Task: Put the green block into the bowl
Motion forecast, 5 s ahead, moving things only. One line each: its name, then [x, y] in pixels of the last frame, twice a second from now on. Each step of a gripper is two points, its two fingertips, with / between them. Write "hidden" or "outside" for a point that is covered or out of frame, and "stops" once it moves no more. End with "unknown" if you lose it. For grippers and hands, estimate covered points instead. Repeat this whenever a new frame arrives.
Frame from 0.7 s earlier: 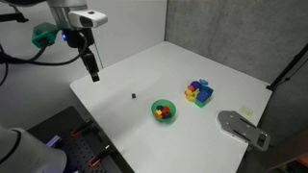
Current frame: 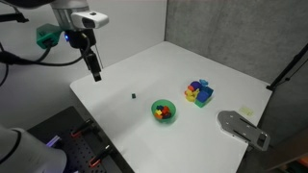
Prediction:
small dark green block: [134, 96] [134, 96] [134, 96] [134, 96] [134, 96] [134, 96] [134, 96] [134, 96] [134, 96] [138, 93] [150, 93]
gripper: [98, 81]/[92, 71] [108, 81]/[100, 71] [116, 86]/[107, 77] [122, 92]/[113, 84] [128, 93]/[118, 87] [134, 93]/[124, 89] [137, 95]/[127, 91] [139, 96]/[129, 93] [136, 96]/[133, 95] [142, 92]/[139, 91] [154, 90]/[151, 89]

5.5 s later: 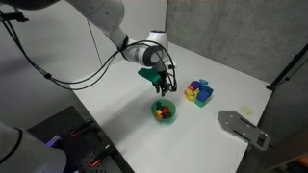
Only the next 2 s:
small dark green block: [158, 104] [156, 108] stops
gripper: [163, 96]/[159, 93] [164, 97]/[154, 89] [154, 88]/[144, 80] [145, 70]/[134, 62] [138, 64]/[127, 55]

